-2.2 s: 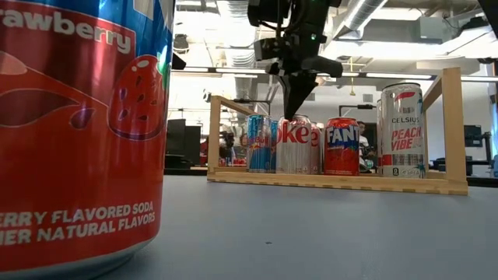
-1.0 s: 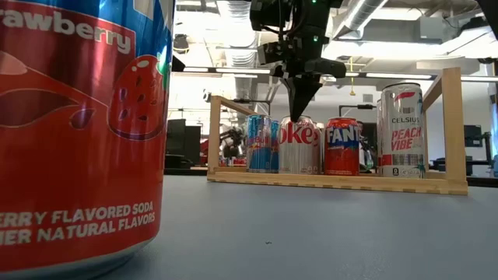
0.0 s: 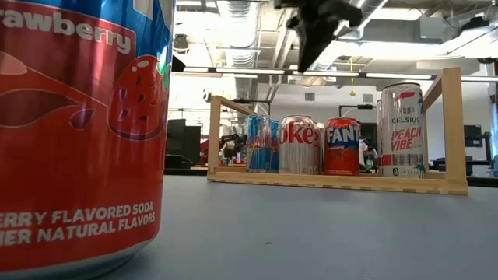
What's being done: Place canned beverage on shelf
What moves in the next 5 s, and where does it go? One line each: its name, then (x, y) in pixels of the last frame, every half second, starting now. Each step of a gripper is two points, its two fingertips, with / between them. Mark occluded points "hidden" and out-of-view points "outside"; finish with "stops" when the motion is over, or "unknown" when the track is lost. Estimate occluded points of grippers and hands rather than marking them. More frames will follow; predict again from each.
robot's left gripper: (184, 61)/(165, 47) (182, 63)/(162, 48) (168, 33)/outside (155, 26)/outside (148, 20)/outside (152, 24)/outside (145, 25)/outside (143, 24)/outside (144, 33)/outside (147, 37)/outside (145, 42)/outside
robot's right gripper: (300, 76)/(300, 76) (308, 66)/(308, 66) outside outside outside outside outside outside outside outside outside

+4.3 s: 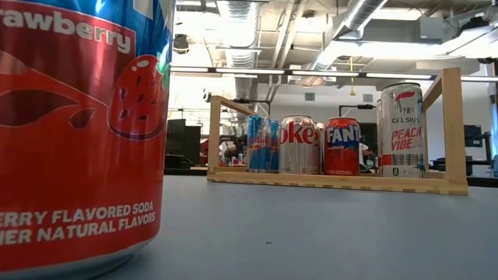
red strawberry Fanta can: (68, 121) (68, 121) (68, 121) (68, 121) (68, 121) (69, 120) (94, 113) (209, 119) (268, 128) (310, 113) (324, 101)
robot's left gripper: (147, 36)/outside (146, 40)/outside (144, 43)/outside (144, 43)/outside (144, 43)/outside (144, 43)/outside (144, 44)/outside (144, 44)/outside (128, 35)/outside (125, 32)/outside (133, 35)/outside
robot's right gripper: outside outside outside outside outside outside (139, 22)/(146, 50) (219, 70)/(220, 78) (271, 77)/(265, 82) (305, 48)/(297, 56) (315, 48)/(316, 59)

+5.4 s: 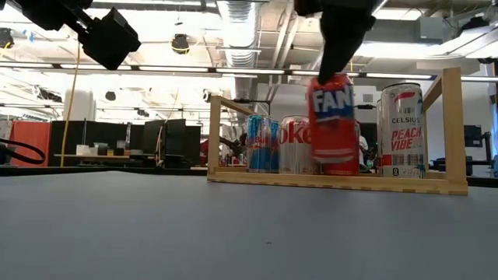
red strawberry Fanta can: (332, 118) (336, 126) (339, 133) (340, 136) (341, 139) (341, 141) stops
robot's left gripper: (136, 37)/outside (138, 38)/outside (141, 39)/outside (141, 39)/outside (142, 40)/outside (142, 40)/outside (146, 39)/outside (146, 40)/(110, 1) (146, 40)/(109, 1) (146, 40)/(110, 1) (150, 25)/outside
robot's right gripper: (323, 82)/(326, 83) (328, 70)/(333, 76) (331, 101)/(336, 103) (335, 94)/(340, 97) (333, 107)/(339, 108) (332, 112)/(339, 113) (339, 114)/(347, 116) (333, 116)/(343, 119) (333, 117)/(346, 120) (325, 103)/(338, 109) (334, 40)/(341, 52)

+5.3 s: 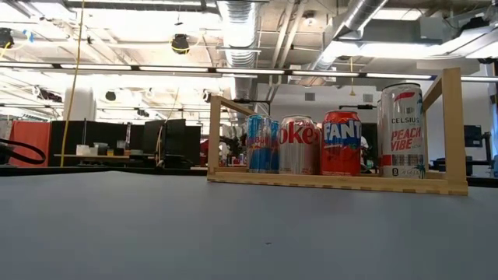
robot's left gripper: outside outside outside outside outside outside outside (84, 15)/outside (81, 44)/(25, 12) (79, 46)/(23, 16) (79, 46)/(23, 16)
robot's right gripper: outside outside outside outside outside outside/(423, 12) outside/(422, 28) outside/(422, 33) (467, 22)/(422, 43) (466, 30)/(421, 46) (466, 30)/(422, 46)

